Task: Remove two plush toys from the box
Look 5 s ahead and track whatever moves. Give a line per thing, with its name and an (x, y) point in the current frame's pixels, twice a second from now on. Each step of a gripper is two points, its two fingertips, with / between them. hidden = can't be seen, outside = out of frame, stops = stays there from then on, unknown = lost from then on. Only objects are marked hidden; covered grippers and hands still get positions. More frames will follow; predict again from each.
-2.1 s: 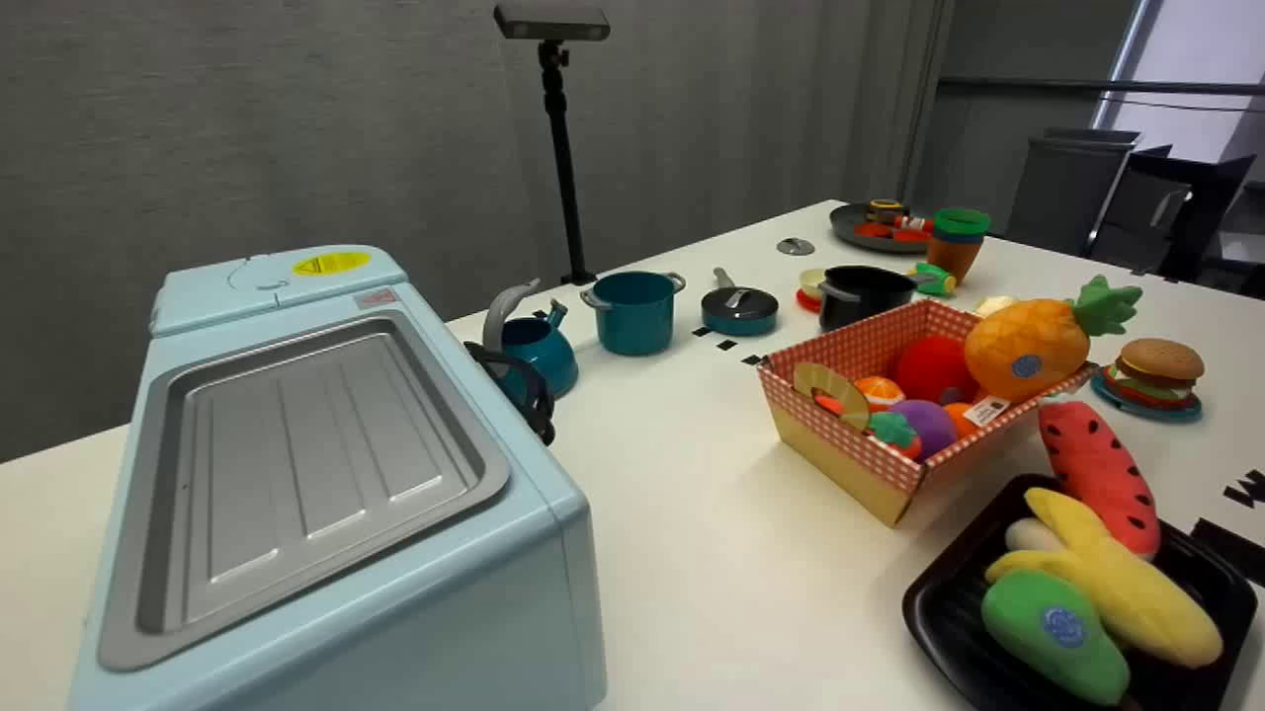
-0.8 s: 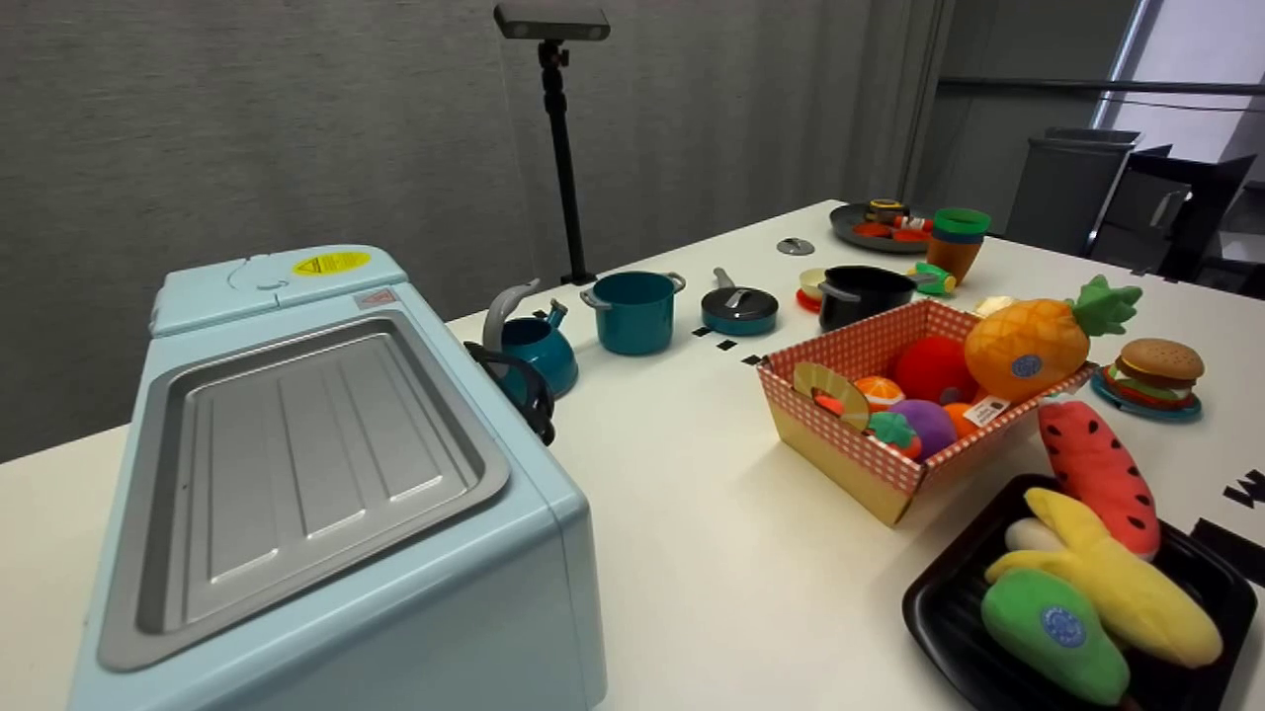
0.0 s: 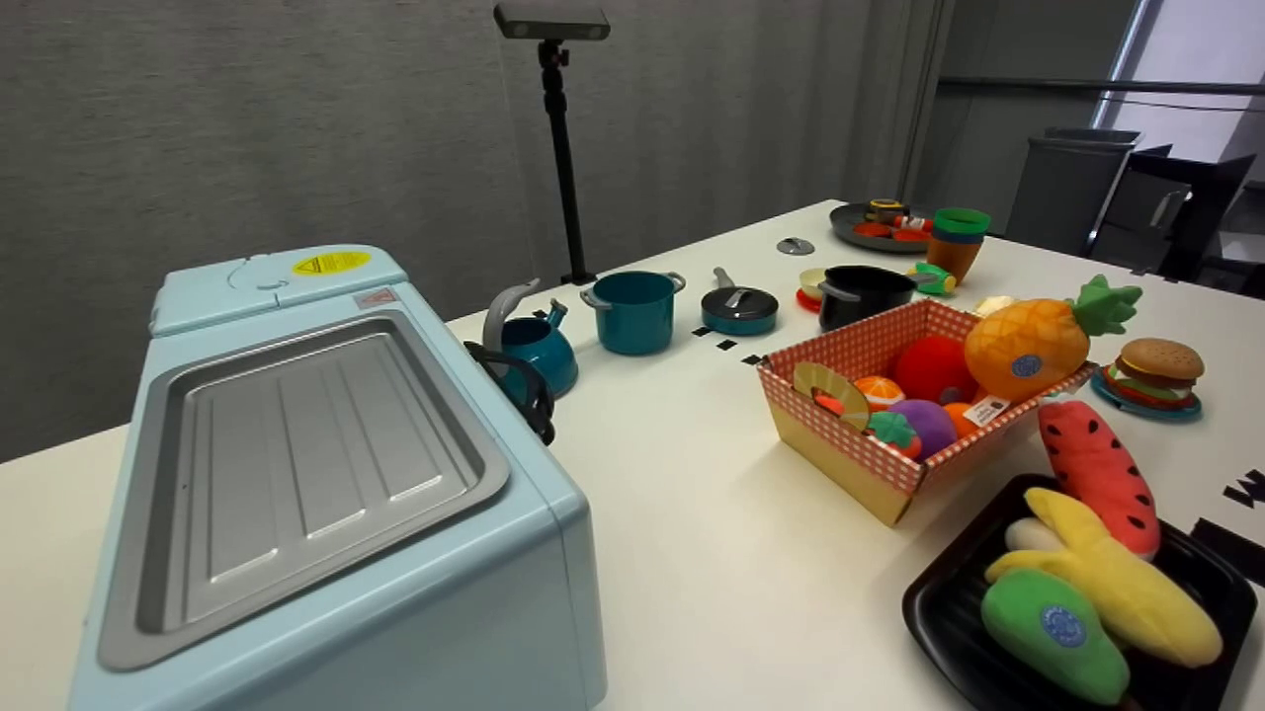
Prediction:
purple plush eggplant: (913, 431) (913, 431) (913, 431) (913, 431) (913, 431) (913, 431) (913, 431) (913, 432) (920, 426) (920, 415) (875, 370)
gripper: outside (1217, 236)/(1179, 266) (1151, 263)/(1108, 297) (1147, 264)/(1104, 297) (1072, 309)/(1031, 344) (1004, 335)/(967, 370) (972, 372)/(943, 409) (949, 399)/(918, 436) (931, 415)/(902, 449) (917, 428)/(903, 444) (869, 370)/(857, 380)

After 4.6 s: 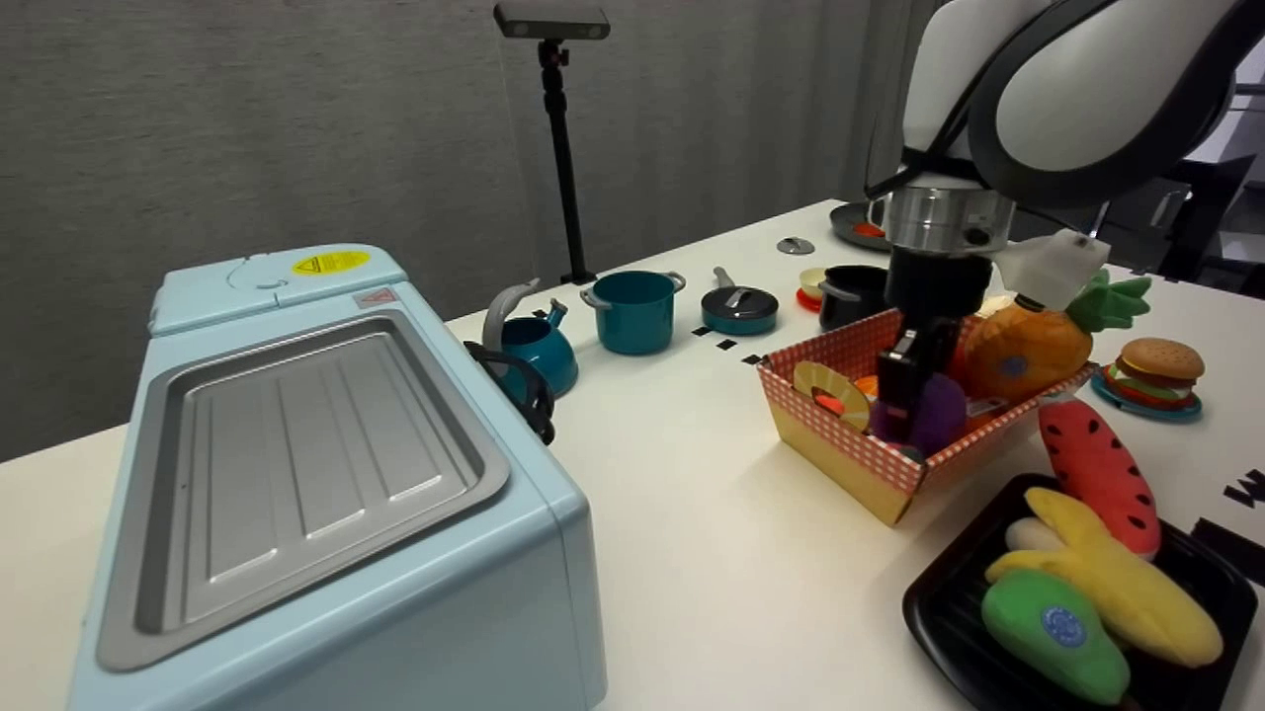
purple plush eggplant: (919, 413) (864, 360) (842, 407) (837, 506) (819, 589) (797, 669) (788, 693) (781, 702) (775, 709) stops
gripper: (912, 421)/(898, 435) (855, 359)/(843, 370) (809, 393)/(798, 408) (826, 498)/(811, 539) (827, 477)/(801, 548) (801, 413)/(770, 473) (796, 330)/(761, 376) (834, 269)/(798, 303) (895, 287)/(857, 319) (933, 337)/(899, 373) (934, 331)/(907, 375)

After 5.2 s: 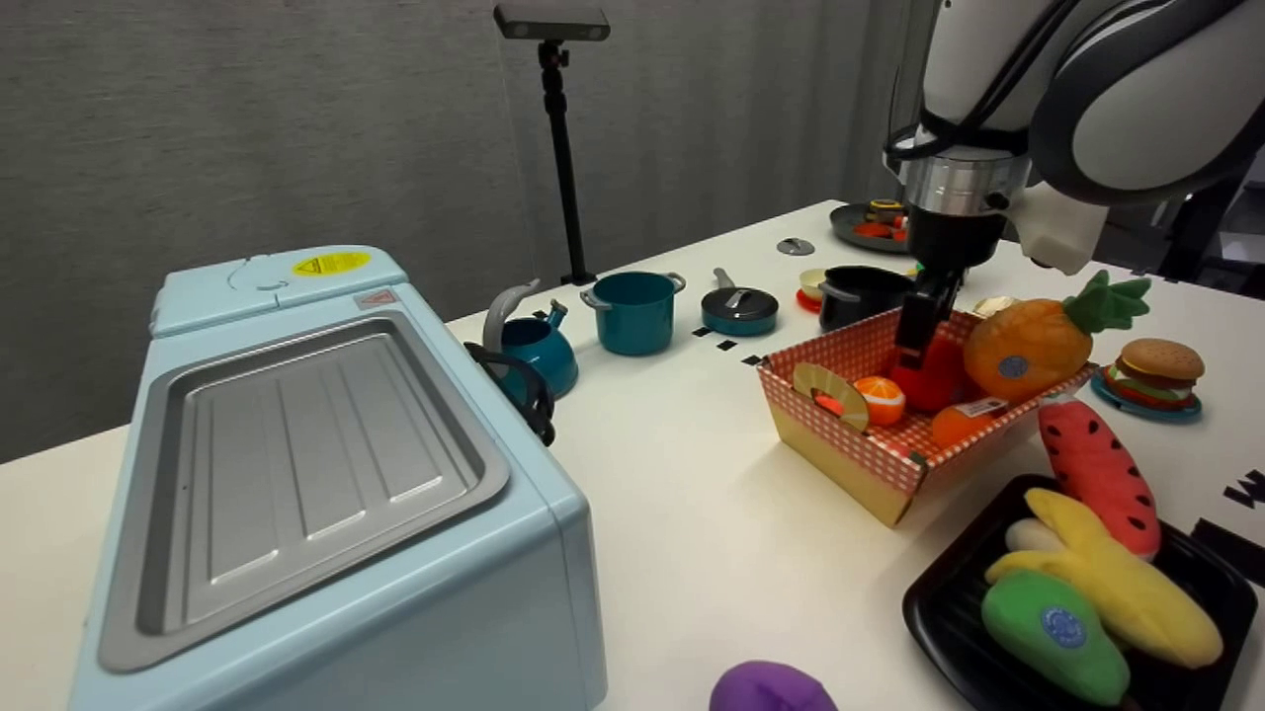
red plush tomato: (929, 373) (913, 364) (898, 355) (870, 340) (791, 305) (750, 371) (747, 460) (743, 549) stops
gripper: (935, 318)/(910, 365) (951, 346)/(925, 392) (938, 368)/(924, 390) (881, 332)/(870, 347) (799, 295)/(787, 312) (758, 382)/(746, 403) (781, 437)/(757, 491) (792, 395)/(755, 468) (819, 334)/(780, 398) (889, 268)/(845, 318) (978, 199)/(926, 238)

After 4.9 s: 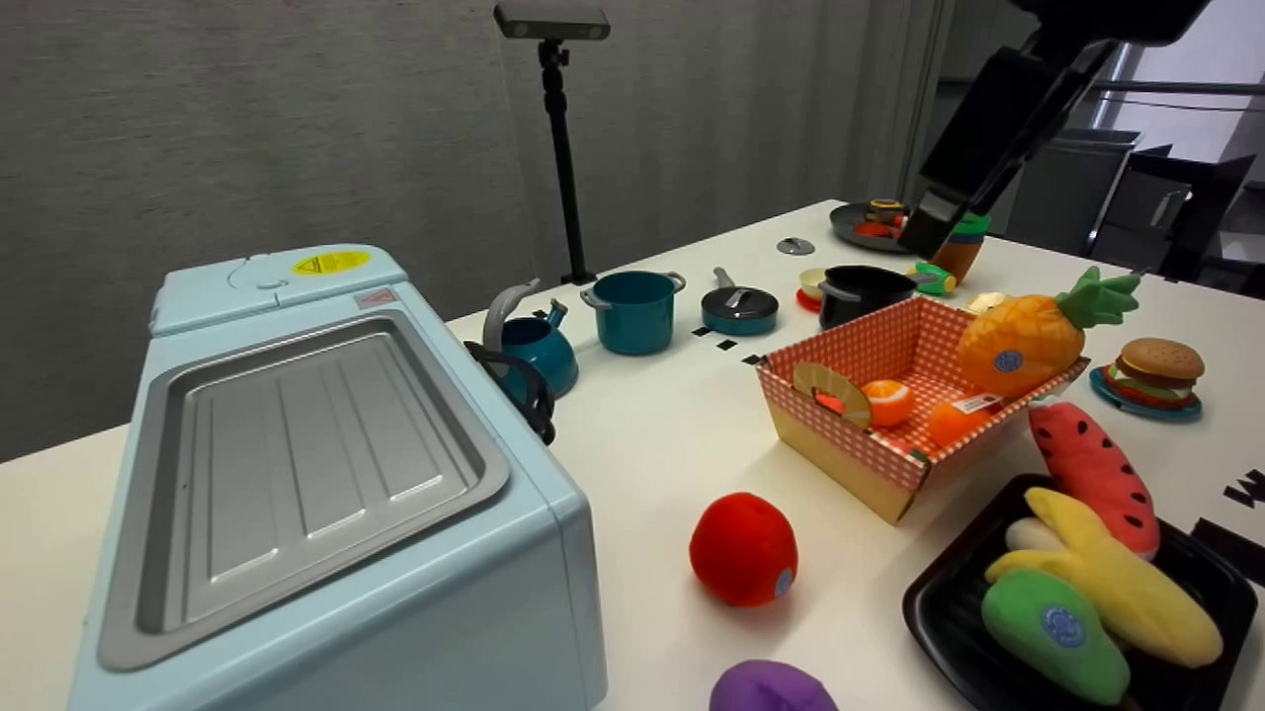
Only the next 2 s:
gripper: (966, 208)/(915, 249) (1018, 175)/(964, 210) stops

